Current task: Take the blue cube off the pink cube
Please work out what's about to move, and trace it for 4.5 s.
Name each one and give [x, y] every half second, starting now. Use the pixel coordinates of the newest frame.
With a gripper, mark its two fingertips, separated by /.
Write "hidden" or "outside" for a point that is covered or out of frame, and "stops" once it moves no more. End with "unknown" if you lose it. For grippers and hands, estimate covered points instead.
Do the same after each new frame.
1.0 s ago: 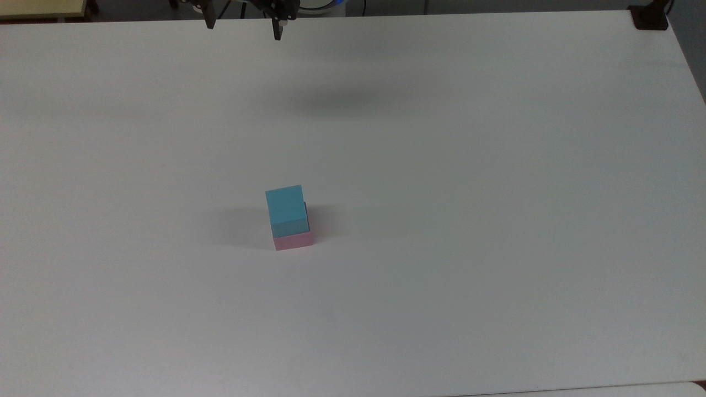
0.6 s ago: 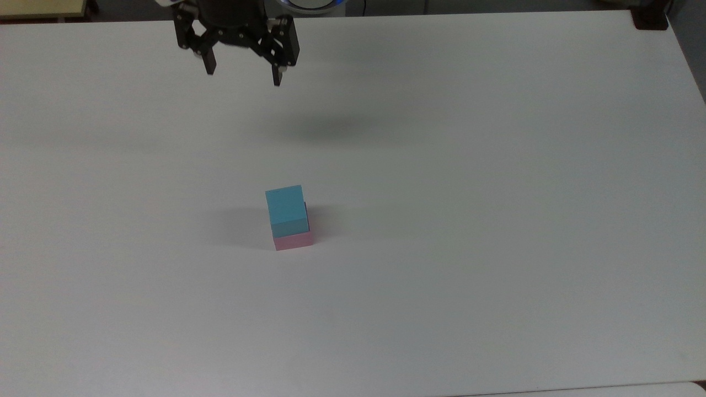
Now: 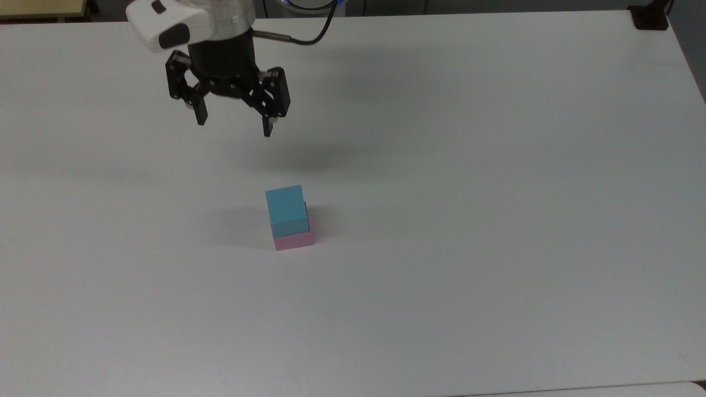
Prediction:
blue cube: [287, 211] [287, 211] [287, 211] [287, 211] [287, 207] [296, 185] [335, 113] [298, 89] [286, 104] [284, 109]
gripper: [207, 121]/[265, 131] [211, 153]/[268, 161] [213, 159]/[270, 166] [236, 185]/[290, 190] [264, 214]/[316, 216] [271, 186]/[306, 187] [322, 117]/[352, 115] [283, 94]/[312, 94] [271, 114]/[302, 114] [255, 108]/[300, 110]

